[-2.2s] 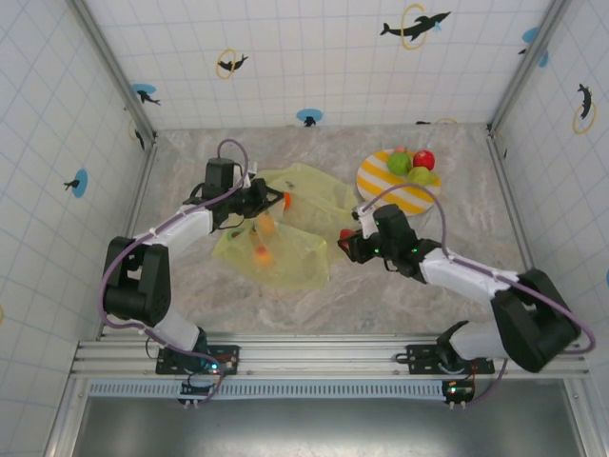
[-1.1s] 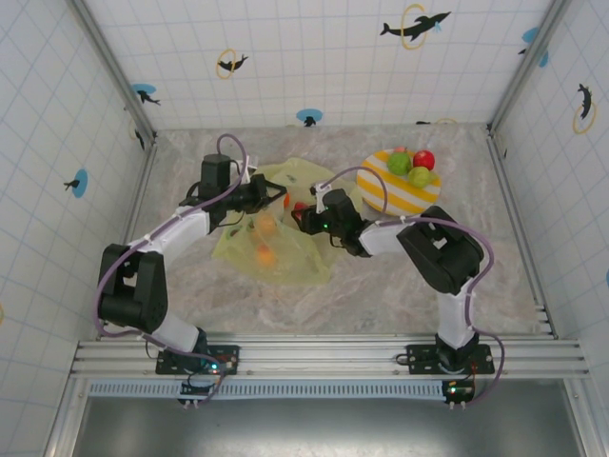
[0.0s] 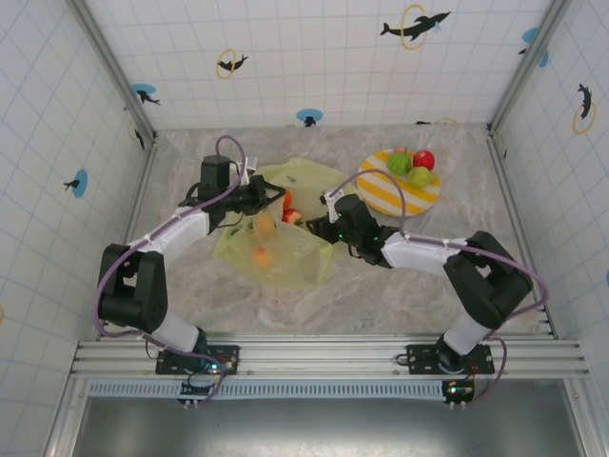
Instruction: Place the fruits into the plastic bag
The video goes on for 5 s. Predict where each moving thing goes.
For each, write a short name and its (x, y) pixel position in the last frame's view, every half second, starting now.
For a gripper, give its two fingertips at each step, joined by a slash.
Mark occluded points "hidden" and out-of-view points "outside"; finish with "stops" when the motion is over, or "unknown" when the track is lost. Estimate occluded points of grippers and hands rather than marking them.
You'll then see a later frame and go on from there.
yellow-green plastic bag: (286, 224) (287, 225) (287, 225) (287, 225) (287, 224) (288, 221) (298, 208) (304, 205) stops
red strawberry: (292, 217) (292, 218) (292, 218) (292, 218) (292, 218) (292, 219) (296, 223) (308, 217) (313, 212) stops
bright orange tangerine: (283, 199) (284, 199) (284, 199) (284, 199) (284, 199) (286, 199) (300, 200) (297, 198) (294, 197) stops
orange-yellow peach: (263, 256) (261, 256) (261, 256) (261, 256) (260, 256) (264, 255) (283, 248) (291, 248) (295, 245) stops
yellow-orange fruit: (265, 224) (265, 224) (265, 224) (265, 224) (265, 224) (268, 224) (287, 227) (294, 225) stops
robot's left gripper: (284, 192)/(284, 192) (283, 193)/(283, 192) (283, 192)/(283, 192) (283, 193)/(283, 193) (283, 193)/(283, 193) (282, 192)/(282, 192) (273, 170)/(273, 170) (262, 174)/(262, 174) (261, 177)/(261, 177) (261, 173)/(261, 173) (262, 181)/(262, 181)
robot's right gripper: (308, 223)/(327, 215) (336, 243)/(353, 235) (355, 241)/(374, 239) (346, 228)/(364, 226) (334, 217)/(344, 216) (340, 214)/(340, 214) (335, 191)/(335, 191) (339, 184)/(339, 184) (331, 184)/(340, 184) (342, 187)/(364, 183) (382, 176)/(407, 175)

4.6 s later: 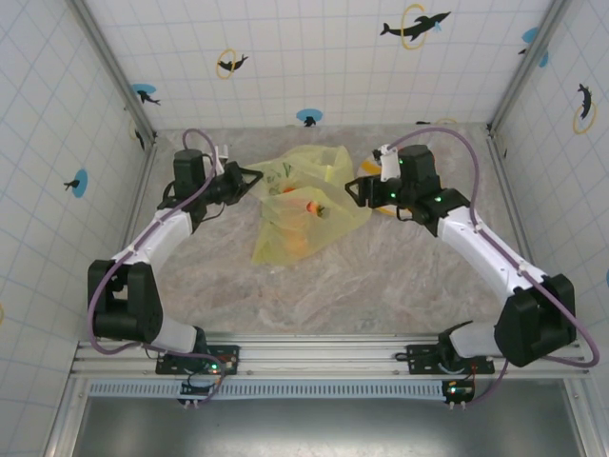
light green pear: hidden hidden hidden hidden hidden hidden hidden hidden (343, 212) (323, 216) (316, 220)
robot's right gripper: (347, 187)/(369, 183) (396, 173)/(424, 175) (409, 182)/(437, 177) (410, 180)/(434, 171) (407, 178)/(429, 167) (408, 180)/(426, 171) (404, 177)/(424, 171) (369, 201)/(387, 196) (331, 214)/(346, 209) (306, 220)/(320, 215) (304, 221)/(323, 215)

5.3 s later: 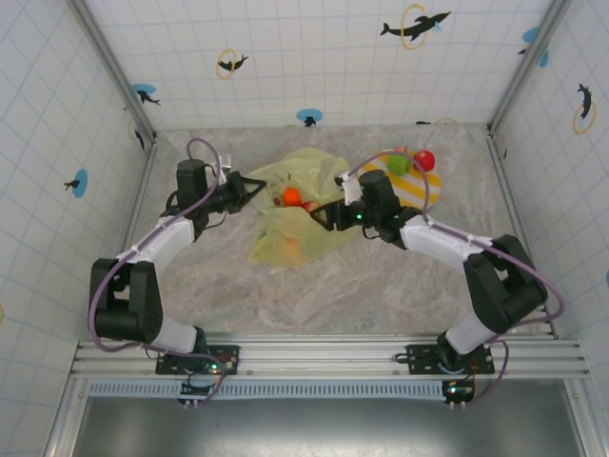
round green fruit: (399, 163) (399, 163) (399, 163) hidden hidden hidden hidden (388, 167) (368, 197) (341, 217) (313, 217)
robot's right gripper: (312, 214)/(329, 208) (346, 210)/(362, 204) (383, 178)/(412, 179) (386, 158)/(415, 159) (385, 157)/(413, 156) (383, 162)/(409, 159) (384, 166)/(403, 163) (381, 162)/(402, 160) (349, 200)/(366, 193) (330, 230)/(343, 220) (292, 222)/(304, 212)

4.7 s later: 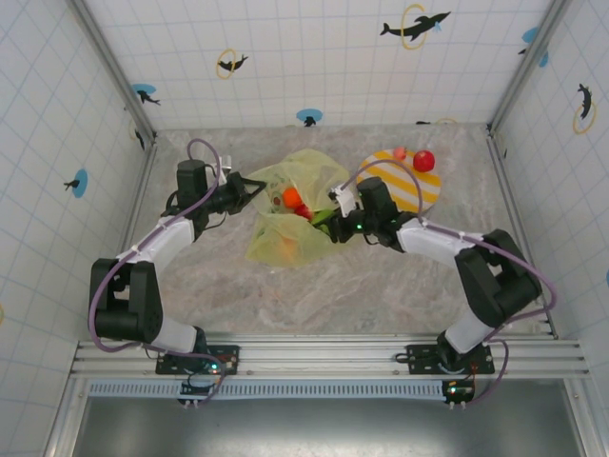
yellow-green plastic bag: (301, 208) (298, 208) (297, 208) (299, 208) (306, 208) (314, 206) stops
red strawberry: (304, 211) hidden hidden (308, 204) (313, 203) (321, 203) (327, 205) stops
round green fruit: (324, 222) (302, 213) (301, 215) (308, 219) (315, 220) (323, 220) (331, 218) stops
bright orange tangerine: (291, 196) (291, 195) (290, 195) (290, 195) (295, 195) (302, 196) (308, 197) stops
orange-yellow peach: (288, 248) (286, 250) (285, 250) (287, 250) (289, 249) (295, 249) (304, 250) stops
yellow-orange fruit: (290, 226) (287, 224) (286, 222) (288, 222) (292, 223) (299, 223) (305, 222) stops
robot's right gripper: (312, 228)/(325, 218) (283, 214)/(297, 207) (280, 212)/(299, 206) (294, 203)/(313, 198) (302, 195)/(320, 187) (332, 192)/(351, 183) (320, 216)/(334, 207) (337, 215)/(351, 203) (369, 187)/(388, 179) (395, 149)/(420, 151) (398, 134)/(416, 136)

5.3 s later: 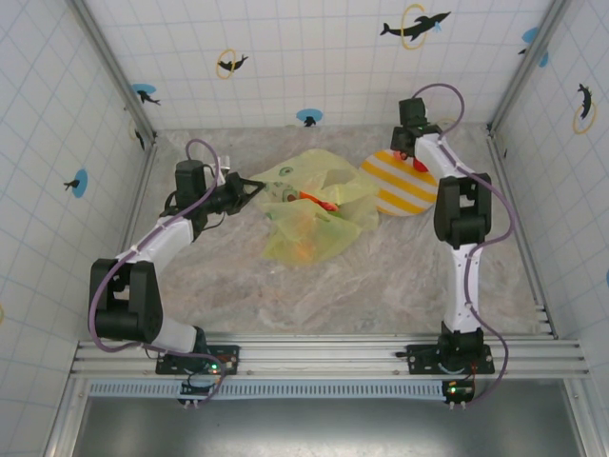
small pink peach: (400, 153) (400, 153) (400, 153) (401, 154) (402, 154) (402, 154) hidden (344, 163) (288, 195) (293, 199) (296, 209)
robot's right gripper: (401, 140)/(415, 142) (401, 149)/(412, 151) (405, 142)/(409, 142) (404, 143)/(409, 144) (405, 145)/(406, 145) (403, 145)/(403, 145) (396, 132)/(397, 132) (341, 154)/(342, 154) (283, 188)/(283, 187) (295, 191)/(295, 190) (288, 211)/(288, 211)

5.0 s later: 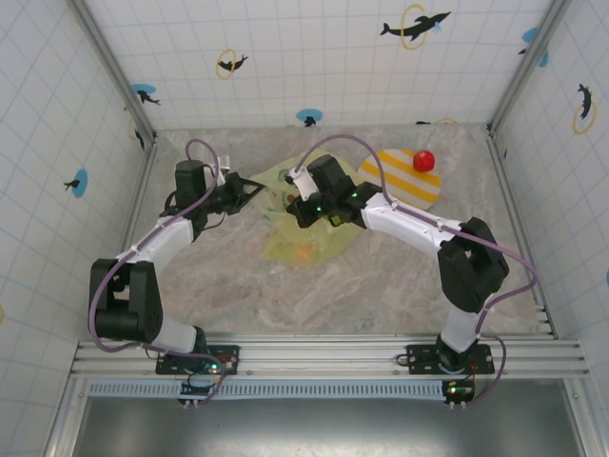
small pink peach: (296, 209) (296, 211) (296, 212) (300, 221) (303, 228) stops
robot's left gripper: (262, 185)/(262, 185) (262, 185)/(262, 185) (262, 185)/(262, 185) (262, 185)/(262, 185) (262, 185)/(262, 185) (264, 186)/(264, 186) (277, 185)/(277, 185) (268, 177)/(268, 177) stops
robot's right gripper: (288, 211)/(288, 210) (300, 205)/(300, 205) (289, 210)/(289, 210) (291, 216)/(296, 214) (298, 200)/(307, 197) (315, 190)/(325, 185) (334, 206)/(351, 193) (393, 169)/(419, 167) (419, 162)/(452, 167) (412, 153)/(444, 154) (410, 160)/(436, 158)

